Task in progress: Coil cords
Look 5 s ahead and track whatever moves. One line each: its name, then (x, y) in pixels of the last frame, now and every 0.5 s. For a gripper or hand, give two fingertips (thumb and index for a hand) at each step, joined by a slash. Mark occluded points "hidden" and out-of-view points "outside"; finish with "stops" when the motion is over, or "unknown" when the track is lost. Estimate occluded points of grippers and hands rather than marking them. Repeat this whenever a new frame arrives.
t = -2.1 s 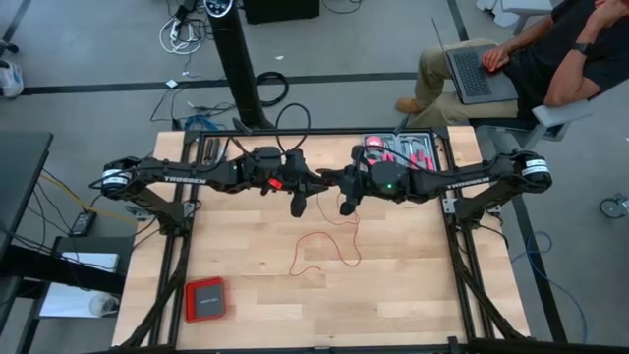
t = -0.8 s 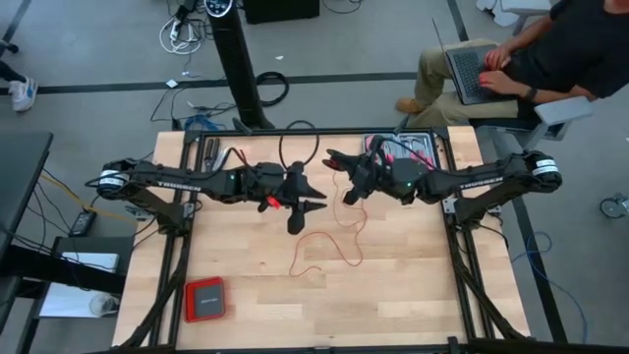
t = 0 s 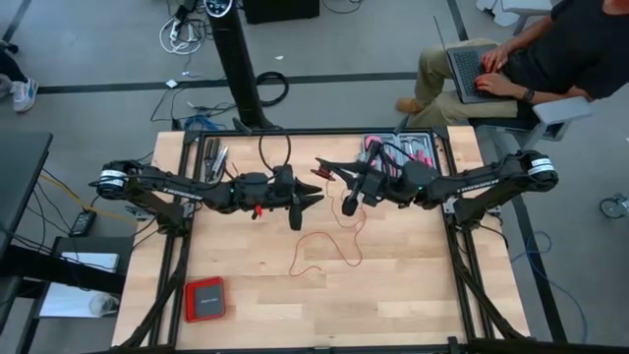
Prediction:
black spool of red wire: (323, 171) (319, 173) (317, 174) (324, 181) (325, 179) (323, 175) (317, 166) (311, 157) (310, 159) (313, 157) (316, 154)
hand on the left: (496, 68)/(487, 71) (496, 68)/(487, 72) (489, 66)/(479, 69) (485, 65)/(472, 67) stops
robot's left gripper: (322, 190)/(324, 196) (322, 188)/(324, 195) (325, 191)/(325, 193) (315, 186)/(315, 186) (303, 180)/(303, 180) (316, 183)/(316, 183) (323, 175)/(323, 175) (322, 169)/(322, 169) (325, 174)/(325, 174) (322, 173)/(323, 178) (325, 196)/(326, 200)
robot's right gripper: (328, 164)/(328, 164) (324, 165)/(324, 165) (322, 167)/(322, 167) (326, 174)/(326, 174) (326, 177)/(326, 177) (322, 166)/(322, 166) (316, 156)/(316, 156) (315, 151)/(315, 151) (314, 151)/(314, 151) (315, 150)/(315, 150) (323, 146)/(323, 146)

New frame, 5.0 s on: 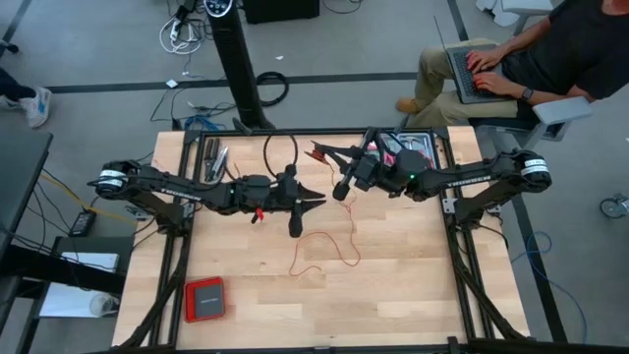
black spool of red wire: (316, 154) (316, 159) (316, 160) (316, 160) (321, 168) (327, 176) (331, 179) (321, 168) (316, 162) (316, 154) (316, 149)
robot's left gripper: (325, 196)/(326, 200) (336, 192)/(337, 196) (340, 191)/(342, 195) (341, 196)/(341, 196) (338, 177)/(338, 178) (321, 175)/(321, 175) (319, 180)/(319, 180) (323, 177)/(323, 177) (324, 176)/(324, 177) (325, 178)/(326, 183) (327, 186)/(329, 191)
robot's right gripper: (323, 146)/(323, 146) (322, 151)/(322, 151) (321, 153)/(321, 153) (321, 153)/(321, 153) (321, 157)/(321, 157) (332, 169)/(332, 169) (331, 171)/(331, 171) (320, 163)/(320, 163) (319, 152)/(319, 152) (319, 146)/(319, 146) (320, 140)/(320, 140)

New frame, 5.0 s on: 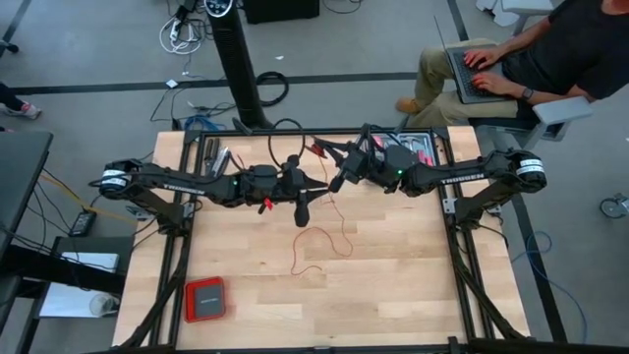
black spool of red wire: (316, 149) (318, 149) (318, 149) (318, 148) (320, 147) (321, 147) (324, 151) (327, 159) (335, 161) stops
robot's left gripper: (327, 186)/(329, 191) (327, 185)/(329, 190) (328, 185)/(329, 190) (329, 181)/(331, 186) (333, 168)/(335, 173) (336, 165)/(338, 170) (333, 166)/(335, 171) (327, 175)/(329, 180) (329, 191)/(330, 197) (341, 199)/(342, 205) (346, 198)/(348, 208)
robot's right gripper: (320, 140)/(320, 140) (321, 141)/(321, 141) (323, 142)/(323, 142) (323, 141)/(323, 141) (325, 139)/(325, 139) (326, 138)/(326, 138) (329, 142)/(329, 142) (335, 147)/(335, 147) (343, 152)/(344, 152) stops

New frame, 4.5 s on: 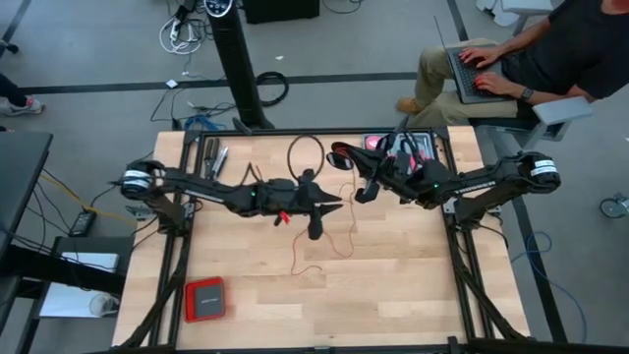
black spool of red wire: (340, 158) (339, 160) (339, 162) (339, 163) (338, 164) (338, 172) (339, 181) (342, 185) (339, 179) (326, 170) (319, 166)
thin red wire: (333, 222) (333, 223) (333, 224) (333, 224) (332, 223) (327, 223) (322, 222) stops
hand on the left: (477, 65)/(463, 62) (478, 65)/(465, 65) (478, 66)/(466, 66) (477, 66)/(465, 65) (480, 68)/(469, 69) (480, 64)/(469, 65) (482, 63)/(472, 65) stops
hand on the right: (485, 74)/(475, 78) (483, 74)/(472, 77) (482, 74)/(471, 76) (482, 74)/(472, 77) (481, 74)/(470, 78) (481, 74)/(470, 78) (485, 69)/(476, 73) (520, 40)/(522, 39) (571, 5)/(584, 0) (585, 6)/(597, 0) (593, 6)/(603, 0)
robot's left gripper: (341, 199)/(342, 205) (346, 198)/(348, 208) (348, 204)/(348, 205) (347, 202)/(348, 209) (348, 199)/(348, 200) (337, 190)/(337, 190) (314, 182)/(314, 182) (313, 181)/(313, 181) (315, 182)/(315, 182) (322, 183)/(322, 183) (326, 188)/(326, 188)
robot's right gripper: (349, 147)/(349, 147) (347, 149)/(347, 149) (346, 151)/(346, 151) (346, 152)/(346, 152) (346, 154)/(346, 154) (345, 162)/(345, 162) (344, 169)/(344, 169) (341, 181)/(341, 181) (345, 172)/(345, 172) (330, 160)/(330, 160) (321, 157)/(321, 157)

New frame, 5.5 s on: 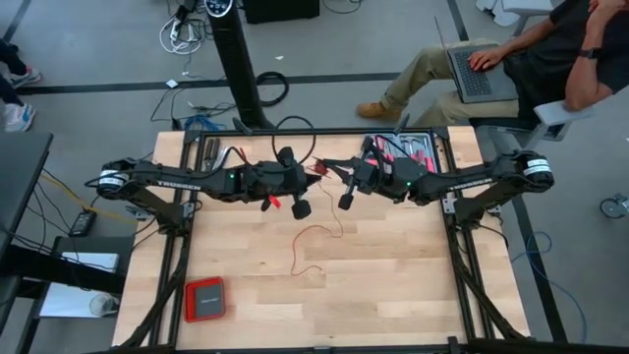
black spool of red wire: (320, 169) (334, 174) (342, 191) (342, 197) (340, 198) (335, 181) (328, 153) stops
thin red wire: (319, 224) (321, 231) (334, 237) (337, 239) (338, 239) (339, 233) (340, 225) (341, 225) (341, 225) (339, 225) (332, 227)
hand on the left: (485, 67)/(475, 69) (485, 67)/(475, 69) (485, 67)/(475, 69) (488, 64)/(478, 65) (492, 60)/(483, 60) (496, 60)/(489, 62) (501, 65)/(495, 69) (506, 67)/(498, 70) (504, 68)/(496, 71) (511, 70)/(502, 74) (513, 73)/(504, 75)
hand on the right: (591, 6)/(599, 0) (587, 8)/(596, 0) (584, 9)/(593, 1) (585, 9)/(594, 1) (586, 9)/(595, 1) (588, 8)/(596, 1) (589, 8)/(598, 1) (592, 8)/(602, 1) (599, 7)/(609, 1) (616, 9)/(626, 3) (618, 7)/(627, 2)
robot's left gripper: (320, 178)/(320, 178) (320, 185)/(321, 189) (326, 187)/(327, 196) (331, 187)/(332, 196) (332, 192)/(332, 195) (328, 185)/(328, 185) (320, 154)/(320, 154) (324, 152)/(324, 152) stops
robot's right gripper: (324, 161)/(324, 161) (335, 167)/(335, 167) (343, 185)/(343, 185) (343, 191)/(343, 191) (337, 192)/(337, 192) (349, 186)/(349, 178) (355, 178)/(358, 173) (350, 185)/(352, 178) (350, 182)/(352, 176) (346, 181)/(346, 181) (321, 183)/(321, 183)

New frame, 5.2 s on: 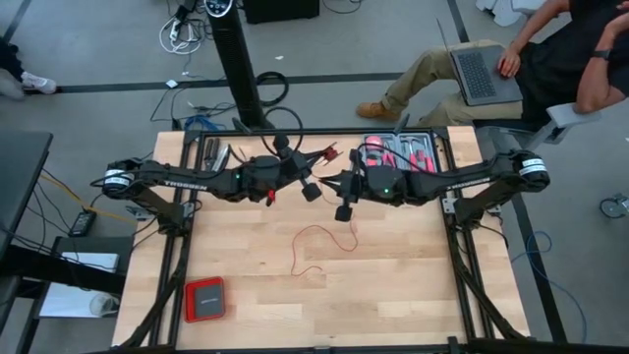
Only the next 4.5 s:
black spool of red wire: (330, 153) (326, 159) (333, 168) (339, 165) (341, 155) (342, 151) stops
robot's left gripper: (323, 153)/(323, 154) (319, 158)/(319, 158) (324, 170)/(324, 170) (330, 160)/(330, 160) (333, 154)/(333, 154) (332, 148)/(332, 148) stops
robot's right gripper: (319, 181)/(319, 181) (336, 167)/(336, 167) (355, 163)/(355, 163) (344, 173)/(344, 172) (336, 182)/(338, 177) (348, 188)/(350, 185) (359, 189)/(361, 184) (357, 184)/(361, 177) (357, 184)/(358, 183) (334, 179)/(334, 179)

